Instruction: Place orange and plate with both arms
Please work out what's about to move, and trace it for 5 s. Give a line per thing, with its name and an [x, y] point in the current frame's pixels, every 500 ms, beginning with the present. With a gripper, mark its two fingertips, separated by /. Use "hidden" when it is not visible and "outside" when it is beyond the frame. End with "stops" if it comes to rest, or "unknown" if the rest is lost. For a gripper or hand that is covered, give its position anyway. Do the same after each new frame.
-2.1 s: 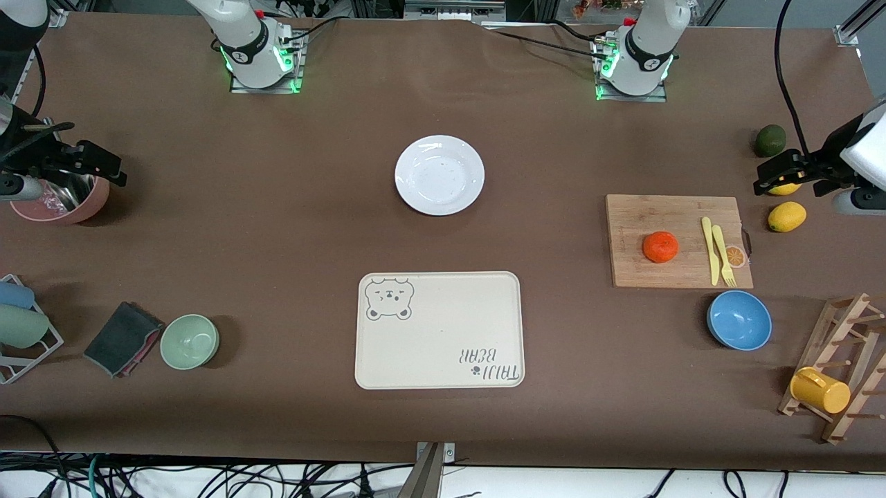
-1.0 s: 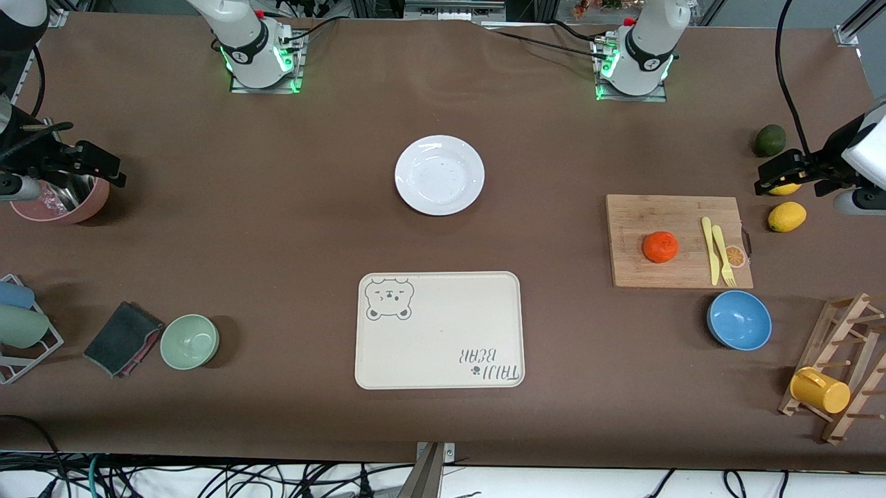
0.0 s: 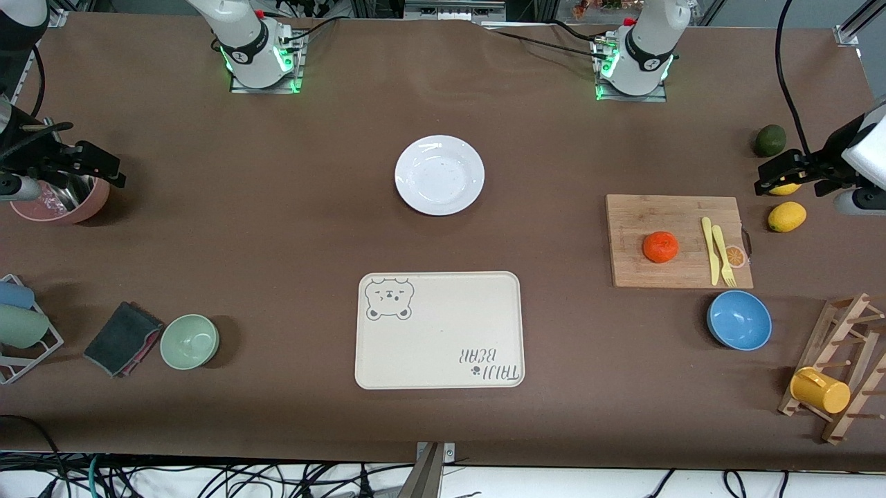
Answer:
orange: [660, 246] [660, 246] [660, 246] [660, 246] [660, 246] [660, 246] [660, 246] [660, 246] [660, 246] [660, 246] [625, 241]
robot's left gripper: [759, 189]/[814, 190] [760, 189]/[816, 190] [762, 189]/[818, 190] [762, 189]/[818, 190] [761, 190]/[817, 191] [727, 217]/[777, 218] [685, 246]/[728, 247] [661, 254]/[699, 256] [648, 247]/[685, 248] [643, 246]/[679, 247] [645, 247]/[672, 248]

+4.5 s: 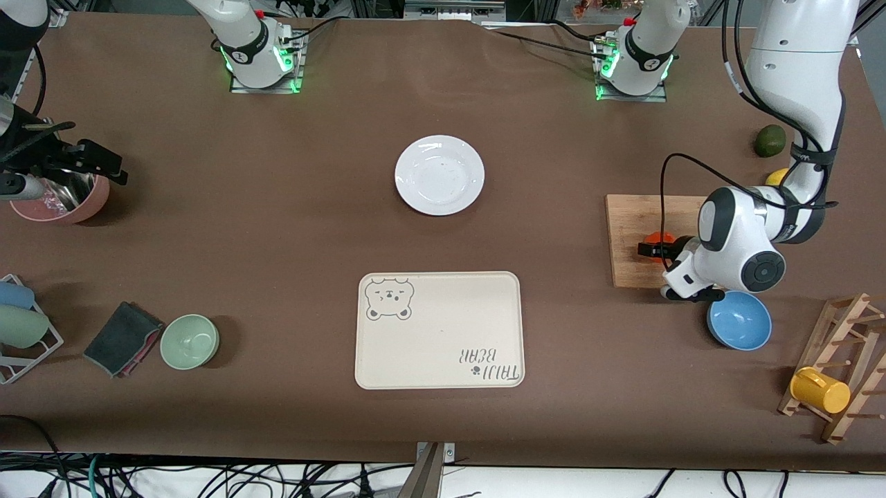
orange: [660, 246] [625, 241] [590, 236] hidden hidden hidden hidden hidden [438, 174] stops
robot's left gripper: [643, 246]/[679, 247] [645, 247]/[672, 248] [616, 250]/[644, 251] [504, 215]/[532, 214] [427, 173]/[454, 168] [424, 170]/[449, 165] [422, 184]/[452, 171] [493, 221]/[527, 202] [628, 262]/[668, 256] [711, 275]/[754, 268] [741, 247]/[789, 241]
robot's right gripper: [71, 181]/[123, 180] [72, 181]/[124, 180] [73, 181]/[124, 180] [73, 181]/[124, 179] [73, 181]/[124, 179] [73, 181]/[124, 179] [73, 181]/[124, 179] [73, 181]/[124, 179] [73, 180]/[124, 179] [104, 168]/[153, 165] [232, 164]/[266, 159]

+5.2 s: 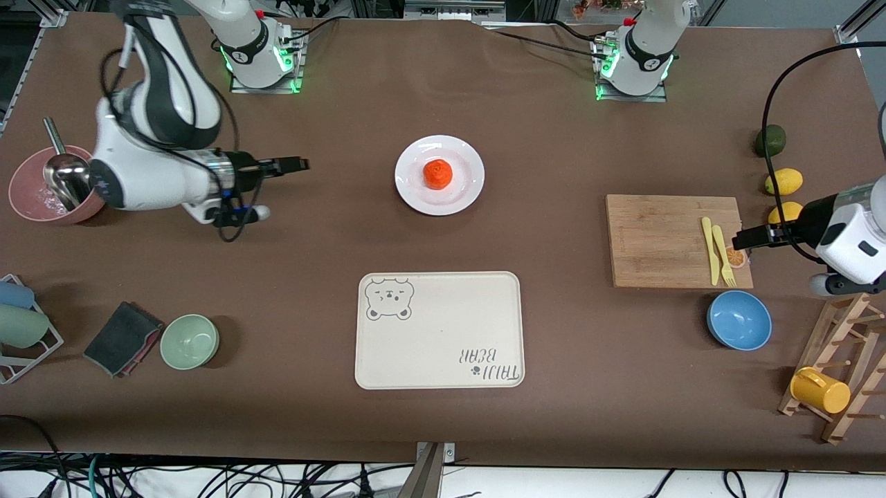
orange: [438, 174] [438, 174] [438, 174] [438, 174] [438, 177] [442, 199] [441, 253] [438, 297] [440, 320] stops
white plate: [439, 174] [439, 174] [439, 174] [439, 174] [439, 176] [445, 196] [445, 249] [442, 293] [442, 316] stops
robot's left gripper: [737, 243]/[785, 237] [734, 208]/[786, 206] [737, 195]/[790, 196] [745, 193]/[798, 197] [750, 191]/[806, 194] stops
robot's right gripper: [274, 170]/[304, 164] [347, 188]/[367, 176] [384, 198]/[400, 186] [405, 195]/[421, 184] [413, 190]/[415, 189] [416, 203]/[417, 202] [414, 257]/[416, 255] [408, 313]/[409, 312] [410, 321]/[411, 320] [396, 329]/[410, 321] [350, 329]/[378, 305]

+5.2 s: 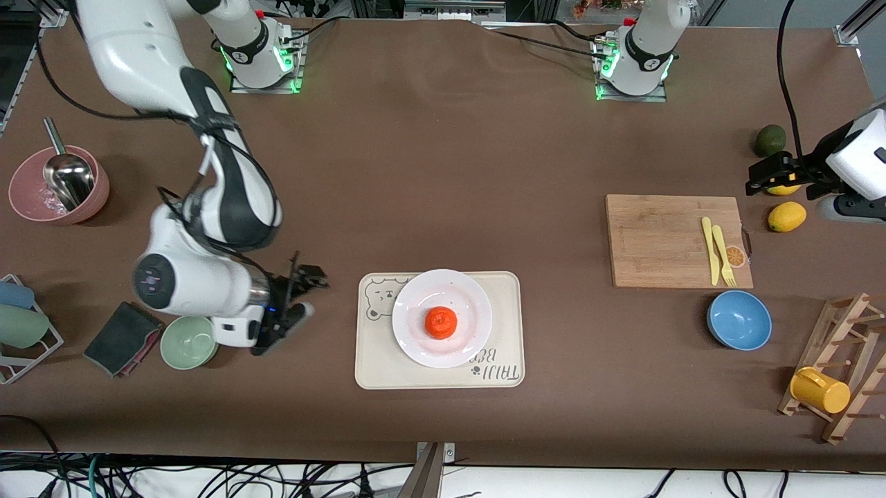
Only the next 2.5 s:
robot's right gripper: [294, 313]/[324, 286] [135, 240]/[179, 215] [109, 175]/[163, 170] [69, 181]/[119, 184] [74, 175]/[127, 177] [76, 175]/[128, 177]

